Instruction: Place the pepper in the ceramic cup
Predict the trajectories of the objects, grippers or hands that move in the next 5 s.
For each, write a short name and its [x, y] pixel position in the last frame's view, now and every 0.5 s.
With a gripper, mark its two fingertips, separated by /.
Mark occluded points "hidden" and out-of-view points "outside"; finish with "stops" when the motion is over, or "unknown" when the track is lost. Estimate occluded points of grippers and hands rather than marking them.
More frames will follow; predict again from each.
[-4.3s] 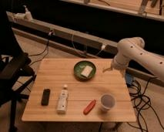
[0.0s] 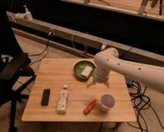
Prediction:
robot's right gripper: [89, 88]/[107, 88] [90, 95]/[102, 92] [90, 92]/[100, 90] [88, 99]/[105, 96] [84, 97]/[101, 94] [83, 97]/[99, 94] [82, 104]/[99, 101] [84, 109]/[98, 106] [87, 108]/[97, 107] [87, 108]/[97, 107] [88, 106]/[97, 105]

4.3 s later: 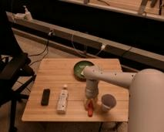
red pepper: [90, 109] [90, 109] [90, 108] [90, 108] [89, 106] [88, 105] [87, 103] [87, 102] [86, 100] [85, 99] [84, 98]
robot's right gripper: [87, 108]/[96, 107] [87, 107]/[96, 105] [87, 106]/[97, 104] [85, 104]/[102, 101] [83, 107]/[99, 103] [81, 110]/[95, 107] [86, 109]/[92, 108] [86, 109]/[92, 107] [85, 108]/[92, 107] stops

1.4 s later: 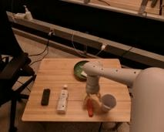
red pepper: [90, 108] [89, 106] [88, 105] [88, 104] [87, 102] [86, 101] [85, 99] [84, 98] [84, 96] [83, 95] [82, 93]
robot's right gripper: [85, 104]/[102, 101] [84, 106]/[100, 103] [81, 110]/[96, 106] [86, 109]/[92, 108] [85, 109]/[91, 107] [86, 109]/[92, 107] [84, 108]/[90, 106] [85, 108]/[91, 106] [87, 104]/[88, 104] [85, 99]/[86, 98] [83, 92]/[84, 91]

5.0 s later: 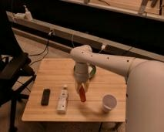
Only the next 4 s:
red pepper: [82, 93] [85, 94] [88, 94] [91, 94] [94, 94] [97, 94] [100, 94] [103, 94] [106, 94]
robot's right gripper: [83, 92]/[84, 91] [85, 93]/[92, 92] [88, 92]/[95, 90] [92, 91]/[99, 89] [97, 91]/[104, 90] [99, 90]/[105, 89] [102, 90]/[109, 89] [105, 94]/[111, 93] [103, 93]/[110, 91]

